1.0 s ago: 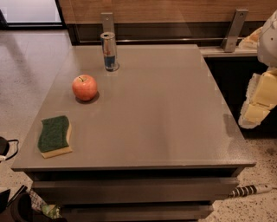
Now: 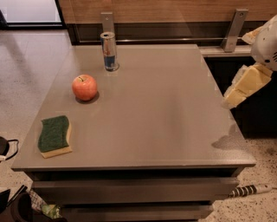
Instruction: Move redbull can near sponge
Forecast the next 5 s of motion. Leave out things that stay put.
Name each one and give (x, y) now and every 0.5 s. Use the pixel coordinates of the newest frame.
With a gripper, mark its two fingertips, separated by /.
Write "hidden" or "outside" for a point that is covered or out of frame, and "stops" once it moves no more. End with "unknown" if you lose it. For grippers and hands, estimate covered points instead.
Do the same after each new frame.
robot gripper: (225, 104)/(243, 38) (201, 81)/(227, 22) (177, 58)/(211, 6) (163, 43)/(198, 0) (157, 44)/(191, 0) (140, 46)/(172, 8) (123, 53)/(152, 20) (109, 58)/(137, 27) (101, 60)/(129, 31) (97, 59)/(121, 35) (98, 53)/(111, 40)

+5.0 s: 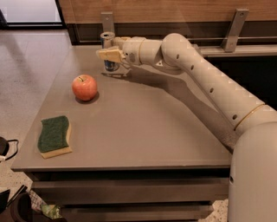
Red Bull can: (110, 52) (107, 52) (105, 53) (107, 51) (113, 42) (120, 41) (120, 49) (111, 66) (93, 90) (85, 104) (84, 106)
robot gripper: (98, 53)/(111, 40) (98, 52)/(107, 42) (98, 52)/(105, 43) (99, 49)/(106, 40) (104, 40)/(113, 31) (110, 39)/(120, 29) (109, 46)/(119, 36) (100, 64)/(110, 52) (82, 90)/(92, 77) (73, 105)/(84, 90) (72, 107)/(84, 93)

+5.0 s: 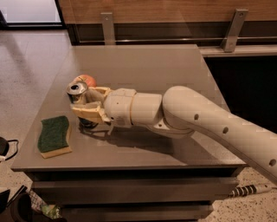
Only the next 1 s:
robot gripper: (72, 107)/(84, 93) (71, 110)/(84, 93) (67, 118)/(85, 92)

